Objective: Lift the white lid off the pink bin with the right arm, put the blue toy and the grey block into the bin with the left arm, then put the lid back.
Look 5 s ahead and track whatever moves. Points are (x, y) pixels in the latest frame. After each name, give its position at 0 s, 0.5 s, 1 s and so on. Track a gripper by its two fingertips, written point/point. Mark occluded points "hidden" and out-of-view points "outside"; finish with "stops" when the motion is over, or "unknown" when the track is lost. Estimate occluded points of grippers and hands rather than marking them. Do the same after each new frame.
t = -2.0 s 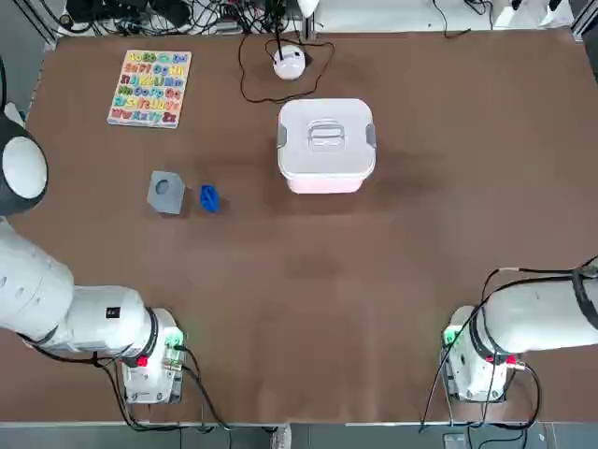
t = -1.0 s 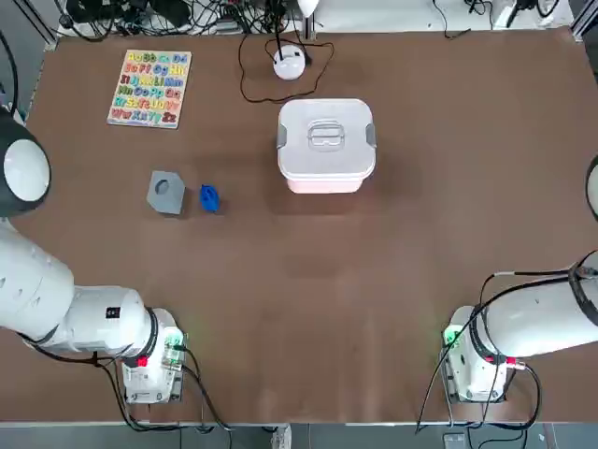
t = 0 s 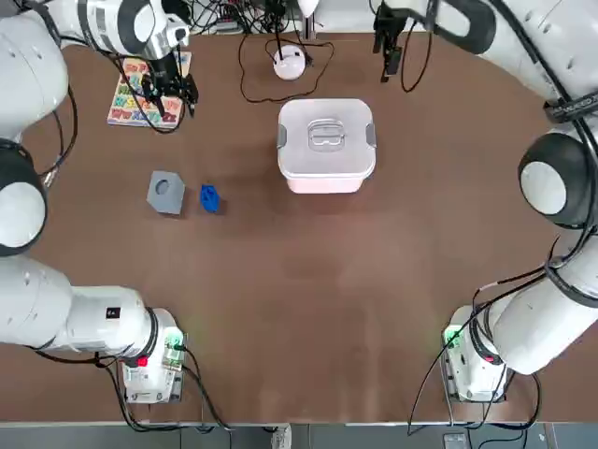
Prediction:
white lid with handle: (326, 138) (326, 138) (326, 138) (326, 138) (326, 138) (326, 138) (355, 118) (384, 98) (408, 82) (413, 83) (417, 83)
blue toy: (209, 198) (209, 198) (209, 198) (209, 198) (209, 198) (209, 198) (223, 158) (237, 117) (254, 91) (279, 123) (305, 156)
left gripper: (163, 116)/(192, 116) (180, 158)/(208, 159) (191, 177)/(219, 178) (197, 183)/(223, 184) (196, 191)/(222, 193) (203, 195)/(217, 195) (216, 154)/(230, 153) (229, 114)/(244, 111) (245, 86)/(260, 82) (267, 108)/(287, 102) (289, 130)/(314, 123)
right gripper: (376, 53)/(384, 81) (348, 90)/(351, 114) (333, 112)/(334, 135) (328, 119)/(328, 138) (325, 124)/(325, 136) (326, 127)/(326, 134) (355, 105)/(356, 111) (385, 82)/(386, 89) (409, 65)/(410, 71) (413, 65)/(414, 72) (418, 65)/(419, 72)

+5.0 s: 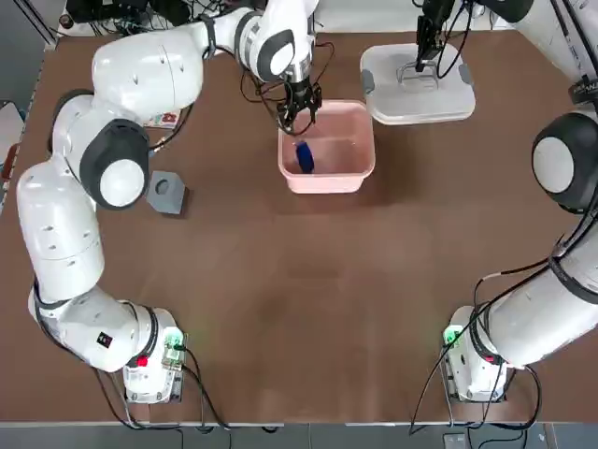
grey block with hole: (166, 193) (166, 193) (166, 193) (166, 193) (166, 193) (166, 193) (166, 191) (168, 154) (202, 112) (261, 110) (297, 125)
left gripper: (289, 130)/(314, 123) (240, 103)/(267, 91) (187, 101)/(215, 94) (162, 137)/(188, 136) (158, 174)/(179, 175) (161, 187)/(178, 189) (163, 186)/(177, 187) (163, 146)/(178, 144) (194, 100)/(210, 95) (253, 98)/(269, 91) (291, 115)/(306, 109)

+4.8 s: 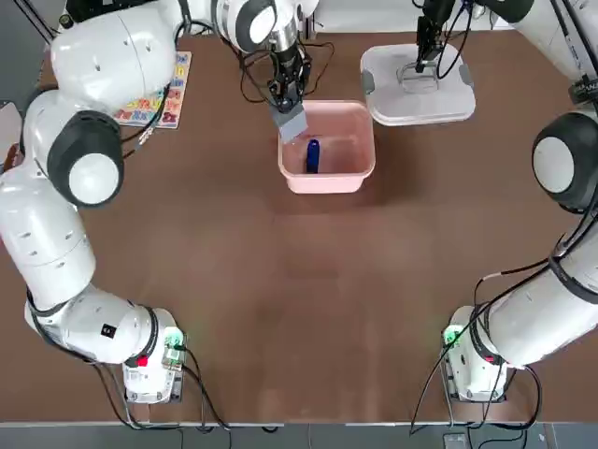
white lid with handle: (417, 83) (417, 83) (401, 85) (385, 86) (362, 99) (338, 119) (329, 130) (327, 136) stops
grey block with hole: (289, 120) (309, 134) (313, 139) (316, 145) (318, 147) hidden hidden hidden hidden hidden hidden
left gripper: (282, 109)/(297, 103) (305, 124)/(319, 119) outside outside outside outside outside outside outside outside outside
right gripper: (418, 65)/(419, 72) (418, 65)/(419, 72) (402, 68)/(402, 75) (386, 71)/(386, 77) (363, 84)/(363, 91) (339, 105)/(339, 112) (329, 117)/(329, 124) (327, 123)/(327, 130) stops

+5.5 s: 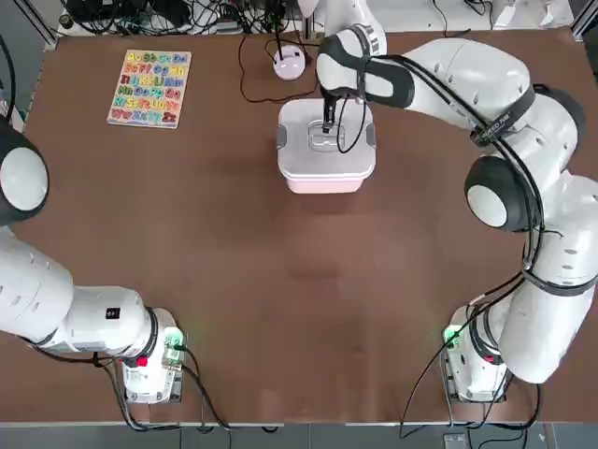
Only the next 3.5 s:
right gripper: (326, 126)/(326, 134) (326, 120)/(327, 141) (330, 109)/(331, 132) (352, 77)/(369, 101) (423, 43)/(452, 59) (492, 16)/(532, 24) (510, 18)/(549, 23) (523, 20)/(562, 22)

